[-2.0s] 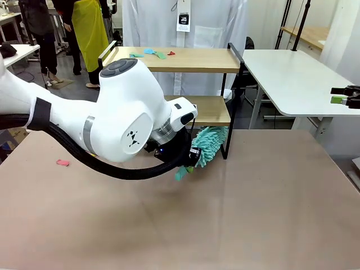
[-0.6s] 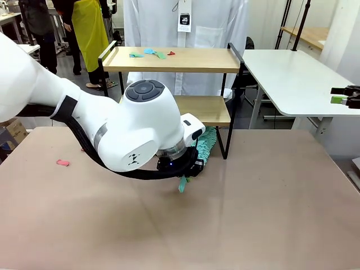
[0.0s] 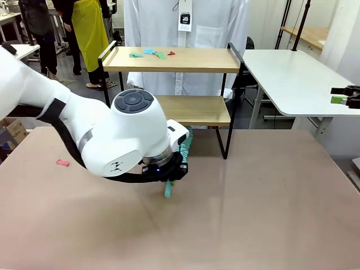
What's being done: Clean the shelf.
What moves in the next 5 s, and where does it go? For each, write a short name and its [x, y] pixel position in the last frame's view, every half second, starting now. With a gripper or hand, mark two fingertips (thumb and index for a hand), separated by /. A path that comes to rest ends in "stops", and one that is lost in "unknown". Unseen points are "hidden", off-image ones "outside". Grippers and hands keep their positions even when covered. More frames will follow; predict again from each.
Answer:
teal microfiber duster: [178, 154] [159, 153] [140, 151] [130, 148] [157, 146] [174, 153] [141, 170] [124, 173] [112, 173] [99, 173] [97, 173]
hand on the left: outside outside outside [147, 121]/[146, 128] [147, 121]/[146, 128] [147, 121]/[146, 128] [147, 121]/[146, 128] [147, 121]/[146, 128] [147, 121]/[147, 128] [148, 121]/[147, 128] [173, 66]/[175, 73]
robot's left gripper: [174, 183]/[171, 183] [136, 188]/[132, 188] [121, 176]/[117, 176] [127, 174]/[123, 174] [148, 165]/[145, 164] [149, 172]/[147, 171] [97, 186]/[96, 184] [21, 174]/[22, 171] [23, 166]/[24, 163] [19, 166]/[20, 163] [19, 166]/[20, 163]

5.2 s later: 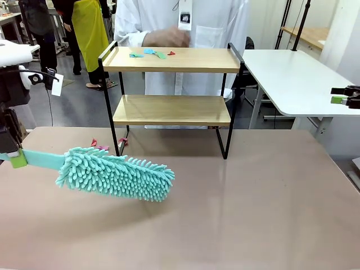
teal microfiber duster: [97, 173] [97, 173] [97, 173] [97, 173] [102, 164] [128, 121] [174, 44] [196, 18] [208, 32] [218, 48] [211, 54]
hand on the left: [185, 38]/[188, 45] [201, 35]/[197, 43] [202, 44]/[197, 51] [203, 46]/[196, 51] [203, 46]/[196, 51] [202, 46]/[196, 51] outside [152, 111]/[149, 121] [150, 117]/[148, 125] [148, 121]/[147, 128] [147, 121]/[147, 128]
robot's left gripper: [19, 166]/[20, 163] [19, 166]/[20, 163] [19, 166]/[20, 163] [19, 166]/[20, 163] [21, 164]/[22, 162] [51, 127]/[52, 125] [116, 57]/[114, 58] [174, 23]/[168, 24] [205, 35]/[199, 36] [213, 67]/[208, 67] [213, 77]/[208, 77]

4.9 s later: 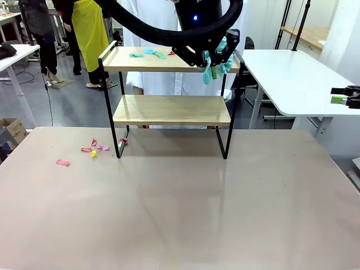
teal microfiber duster: [218, 54] [183, 56] [129, 52] [101, 41] [99, 41] [114, 26] [138, 48] [128, 97] [111, 151] [102, 178] [101, 181]
green and blue paper scrap: [136, 55] [136, 55] [91, 80] [80, 139] [82, 155] [82, 155] [82, 155] [82, 155] hidden [82, 155] [82, 155]
blue paper scrap: [149, 51] [149, 51] [98, 83] [82, 136] [84, 150] [84, 150] [84, 150] [84, 150] hidden [84, 150] [84, 150]
green paper scrap: [160, 55] hidden [83, 90] [87, 129] [88, 142] stops
red paper scrap: [171, 53] hidden hidden [110, 140] [110, 140] [110, 140] [110, 140] hidden [110, 140] stops
robot's left gripper: [214, 76]/[209, 76] [176, 80]/[171, 80] [109, 79]/[104, 78] [86, 62]/[80, 60] [89, 70]/[83, 69] [90, 43]/[85, 43] [92, 66]/[90, 66] [49, 105]/[50, 104] [37, 145]/[39, 143] [33, 172]/[34, 170] [32, 174]/[34, 171]

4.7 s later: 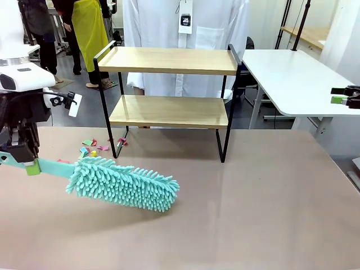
teal microfiber duster: [101, 181] [101, 182] [114, 175] [135, 164] [156, 153] [161, 150] [163, 149] stops
robot's left gripper: [33, 174]/[34, 171] [32, 174]/[34, 171] [33, 174]/[34, 171] [68, 173]/[69, 170] [92, 166]/[93, 163] [106, 158]/[107, 155] [104, 158]/[104, 155] stops
robot's right gripper: [331, 92]/[332, 99] [331, 92]/[332, 99] [331, 92]/[332, 99] [299, 81]/[310, 88] [272, 92]/[290, 97] [265, 100]/[280, 107] [251, 121]/[264, 131] [234, 135]/[245, 147] [215, 138]/[225, 151] [201, 143]/[211, 156] [199, 144]/[205, 153]

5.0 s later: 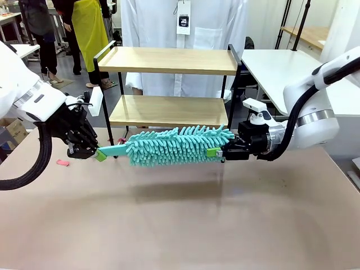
teal microfiber duster: [164, 147] [164, 149] [163, 150] [163, 152] [163, 155] [161, 124] [197, 25] [247, 29] [297, 33] [326, 45] [323, 71]
robot's left gripper: [103, 158]/[104, 155] [103, 160]/[104, 156] [101, 163]/[104, 150] [87, 136]/[90, 118] [28, 128]/[38, 106] [31, 130]/[42, 108] stops
robot's right gripper: [199, 144]/[205, 153] [200, 147]/[202, 149] [201, 149]/[203, 152] [201, 149]/[203, 151] [201, 149]/[203, 151] [204, 125]/[206, 128] [241, 37]/[241, 40] [316, 6]/[313, 8] outside/[356, 25] [346, 73]/[343, 73] [338, 99]/[335, 98]

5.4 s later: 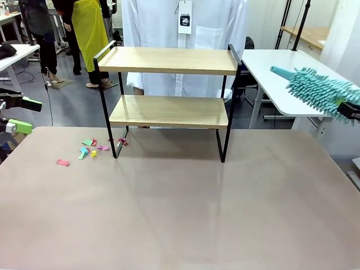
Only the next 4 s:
teal microfiber duster: [321, 92] [321, 92] [319, 92] [318, 91] [317, 91] [318, 91] [322, 93] [324, 91] [267, 108]
hand on the left: [147, 121]/[147, 128] [147, 121]/[147, 128] [147, 121]/[148, 128] [147, 121]/[147, 128] [147, 121]/[147, 128] [148, 121]/[147, 128] [154, 121]/[153, 128] [156, 121]/[154, 128] [152, 121]/[151, 128]
hand on the right: outside [246, 122]/[252, 127] [300, 67]/[285, 82] [299, 67]/[284, 82] [297, 67]/[282, 81] [297, 67]/[282, 81] [302, 68]/[286, 82] [305, 67]/[289, 82] [255, 91]/[247, 99]
robot's right gripper: [340, 101]/[337, 100] [339, 101]/[336, 101] [340, 101]/[336, 101] [348, 103]/[333, 101] [350, 100]/[335, 96] outside outside outside outside

